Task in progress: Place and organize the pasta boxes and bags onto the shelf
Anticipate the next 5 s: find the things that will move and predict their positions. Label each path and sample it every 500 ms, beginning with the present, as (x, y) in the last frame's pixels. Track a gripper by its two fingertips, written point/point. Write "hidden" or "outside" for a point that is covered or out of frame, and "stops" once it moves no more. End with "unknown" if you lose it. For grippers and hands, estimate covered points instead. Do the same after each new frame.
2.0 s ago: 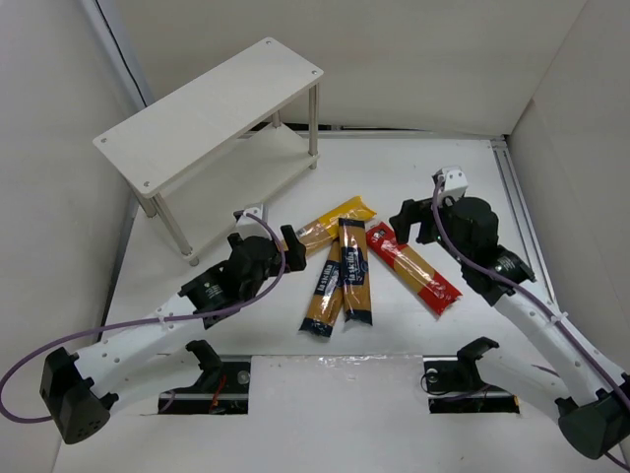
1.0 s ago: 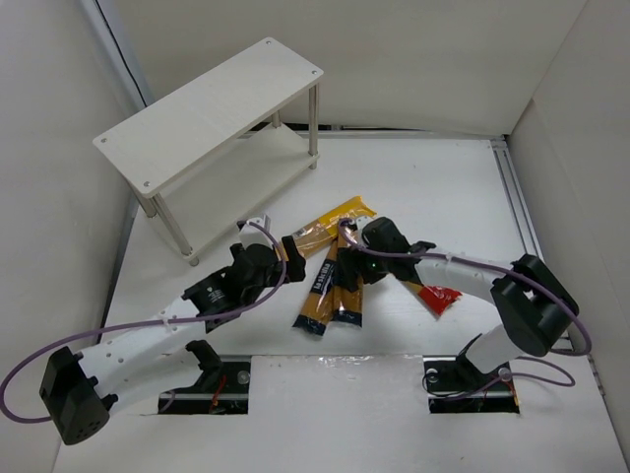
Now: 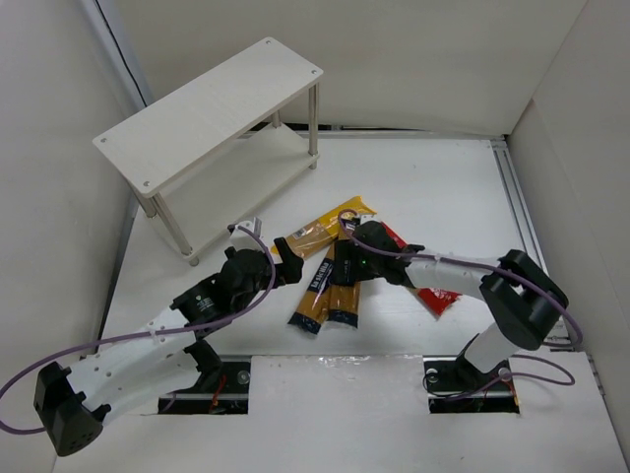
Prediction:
dark blue spaghetti bag: (346, 273) (356, 271) (305, 138) (251, 51) (212, 93) (197, 126) (198, 134) (185, 131) stops
robot's left gripper: (267, 263)/(301, 259) (266, 267)/(300, 262) (269, 273)/(301, 270) (283, 281)/(314, 281) (291, 287)/(320, 288) (292, 290)/(320, 292) (291, 277)/(320, 279) (283, 271)/(312, 270) (282, 269)/(312, 269) (301, 265)/(333, 276) (310, 276)/(340, 290)
robot's right gripper: (332, 275)/(358, 272) (350, 274)/(360, 271) (323, 179)/(333, 169) (252, 57)/(260, 47) (211, 96)/(215, 86) (197, 124)/(202, 94) (206, 137)/(212, 100) (210, 134)/(224, 99) (236, 110)/(263, 72) (380, 163)/(420, 147) (397, 216)/(432, 203)

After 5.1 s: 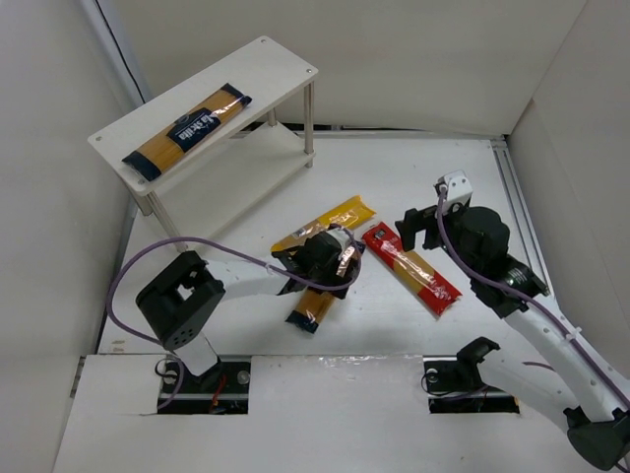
dark blue spaghetti bag: (326, 285) (321, 225) (315, 157) (285, 88) (178, 38) (172, 72) (177, 81) (183, 90) stops
robot's left gripper: (318, 273)/(347, 288) (334, 269)/(343, 273) (339, 210)/(347, 216) (284, 72)/(294, 80) (182, 12)/(192, 21) (175, 60)/(183, 69) (168, 52)/(194, 78) outside/(214, 21) (332, 104)/(360, 134) (312, 211)/(334, 234) (315, 219)/(335, 240)
robot's right gripper: (397, 221)/(432, 208) (412, 221)/(449, 210) (424, 225)/(463, 215) (426, 225)/(465, 216) (421, 226)/(460, 217) (417, 230)/(454, 220) (409, 232)/(444, 221) (408, 227)/(445, 219) (429, 226)/(467, 224) (429, 239)/(466, 236) (428, 243)/(465, 241)

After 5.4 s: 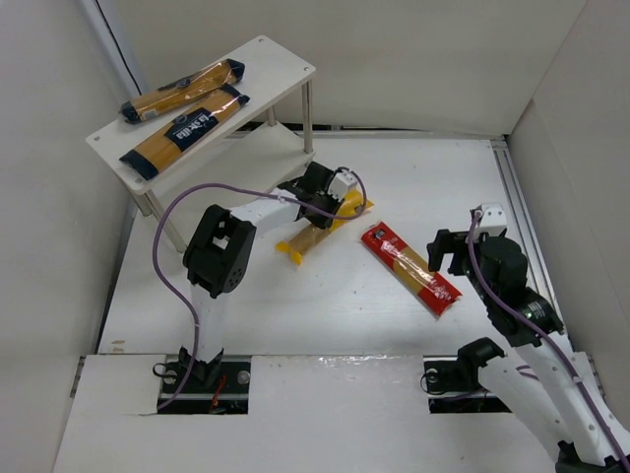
yellow spaghetti bag: (324, 227) (290, 219) (245, 172) (221, 167) (222, 172) stops
robot's left gripper: (326, 222)/(328, 224) (284, 208)/(290, 212) (247, 166)/(252, 171) (218, 159)/(223, 163) (209, 145)/(231, 161) (301, 138)/(329, 164) (356, 258)/(389, 266) (377, 258)/(409, 249) (386, 268)/(418, 253) (386, 268)/(417, 254) (378, 271)/(406, 263)
robot's right gripper: (429, 244)/(466, 241) (430, 244)/(467, 241) (429, 244)/(467, 242) (430, 244)/(467, 242) (430, 244)/(467, 242) (439, 242)/(476, 245) (437, 252)/(470, 265) (431, 257)/(462, 272) (461, 251)/(491, 272) (470, 255)/(498, 276) (476, 256)/(503, 278)

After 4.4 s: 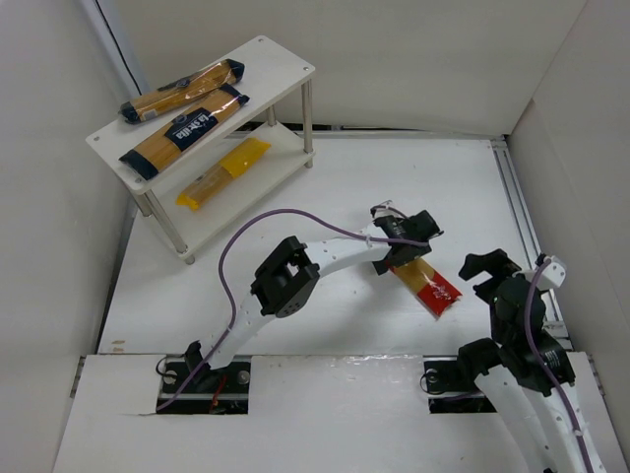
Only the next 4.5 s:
red spaghetti bag: (411, 268) (411, 268) (414, 268) (403, 256) (324, 225) (267, 177) (247, 173) (236, 174) (237, 178) (240, 178)
robot's left gripper: (386, 268)/(417, 254) (376, 272)/(405, 263) (392, 265)/(411, 258) (404, 253)/(409, 252) (331, 207)/(334, 209) (260, 155)/(263, 158) (259, 157)/(260, 160) (251, 166)/(253, 169) (249, 143)/(267, 171) (310, 138)/(335, 168)
robot's right gripper: (470, 255)/(498, 276) (475, 256)/(502, 278) (473, 257)/(501, 278) (473, 257)/(501, 278) (475, 256)/(503, 277) (477, 255)/(506, 276) (479, 255)/(508, 277) (481, 255)/(510, 278) (482, 256)/(510, 280) (457, 253)/(490, 269)

